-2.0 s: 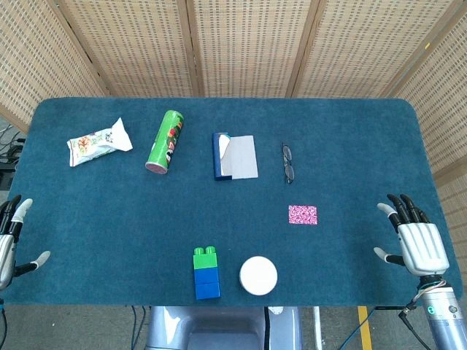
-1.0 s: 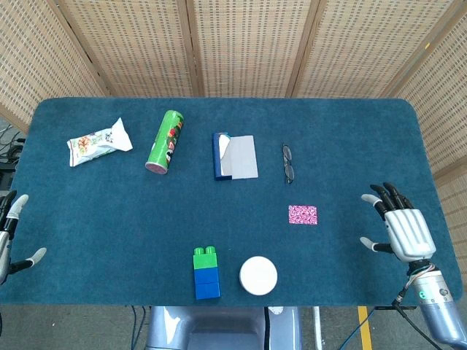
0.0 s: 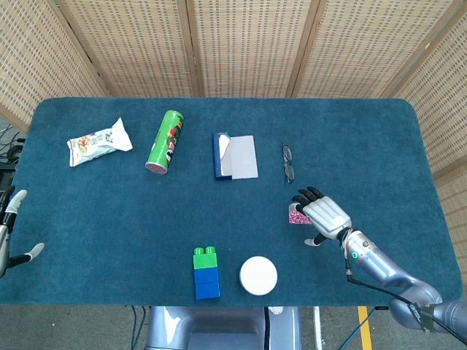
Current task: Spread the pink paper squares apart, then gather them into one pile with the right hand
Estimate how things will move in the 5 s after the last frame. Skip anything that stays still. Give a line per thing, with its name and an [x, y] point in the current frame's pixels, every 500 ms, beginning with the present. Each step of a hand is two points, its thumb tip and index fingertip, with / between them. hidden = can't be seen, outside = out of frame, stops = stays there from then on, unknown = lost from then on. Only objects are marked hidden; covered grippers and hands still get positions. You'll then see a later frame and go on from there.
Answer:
pink patterned paper square: [303, 215] [303, 215] [303, 215] [305, 214] [313, 214] [319, 214] [320, 214] [323, 214] [334, 214] stops
right robot hand: [305, 241]/[290, 209] [309, 245]/[293, 215] [314, 246]/[298, 217] [320, 246]/[305, 217] [331, 244]/[318, 216] [340, 241]/[329, 213] [330, 242]/[317, 215] [333, 244]/[319, 218] [344, 246]/[331, 218] [346, 242]/[333, 215] [338, 241]/[324, 215]

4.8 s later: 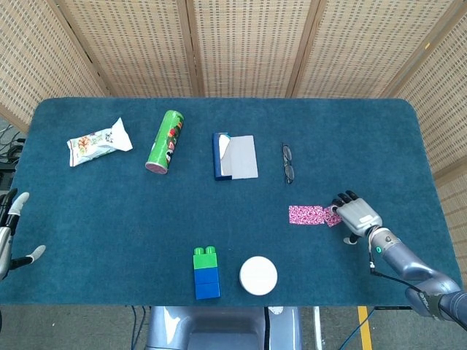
pink patterned paper square: [309, 215] [309, 215] [310, 218] [310, 224] [311, 230] [311, 231] [311, 231] [312, 234] [314, 239] stops
right robot hand: [344, 240]/[331, 213] [329, 244]/[315, 217] [328, 247]/[313, 220] [327, 254]/[311, 228] [326, 263]/[309, 237] [327, 263]/[310, 236] [330, 260]/[313, 234] [332, 263]/[316, 237] [335, 269]/[318, 242] [322, 252]/[308, 226] [311, 237]/[300, 212]

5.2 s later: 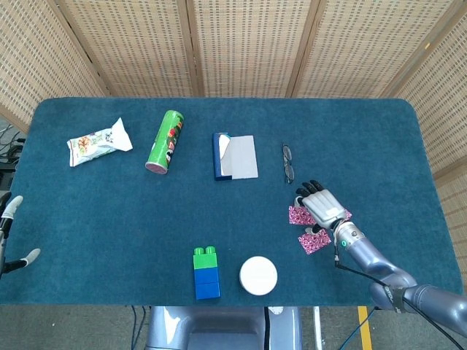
right robot hand: [306, 230]/[296, 206] [306, 227]/[298, 204] [309, 226]/[300, 203] [310, 225]/[302, 202] stops

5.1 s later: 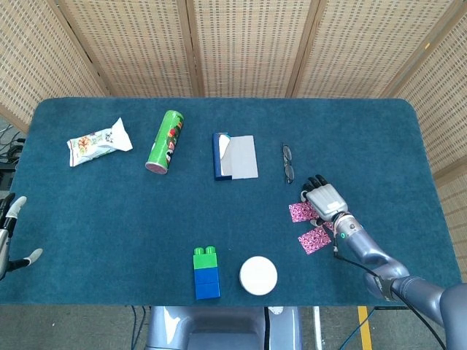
pink patterned paper square: [304, 211] [304, 211] [304, 211] [304, 211] [304, 211] [311, 209] [322, 210] [330, 217] [333, 217] stops
right robot hand: [311, 222]/[304, 201] [311, 221]/[304, 201] [311, 221]/[304, 201] [311, 221]/[304, 201] [312, 220]/[304, 201] [318, 218]/[311, 198] [329, 220]/[323, 199] [338, 226]/[331, 206] [343, 226]/[337, 208] [341, 229]/[335, 210] [332, 240]/[325, 219]

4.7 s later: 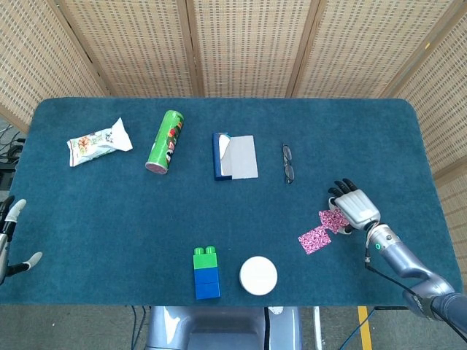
right robot hand: [339, 230]/[332, 209] [328, 246]/[320, 226] [321, 249]/[314, 229] [320, 249]/[313, 229] [319, 249]/[311, 229] [318, 248]/[306, 225] [319, 249]/[308, 226] [320, 251]/[310, 229] stops

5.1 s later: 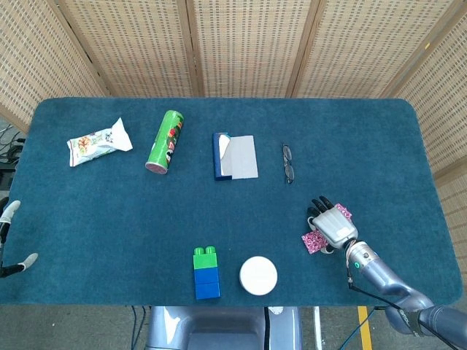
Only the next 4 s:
pink patterned paper square: [317, 240] [321, 234] [324, 228] [329, 218] [331, 212] stops
right robot hand: [322, 249]/[314, 230] [325, 243]/[317, 223] [328, 237]/[321, 217] [333, 228]/[327, 207] [338, 223]/[331, 202] [340, 223]/[332, 201] [338, 220]/[330, 197] [341, 217]/[338, 191] [361, 226]/[364, 198]

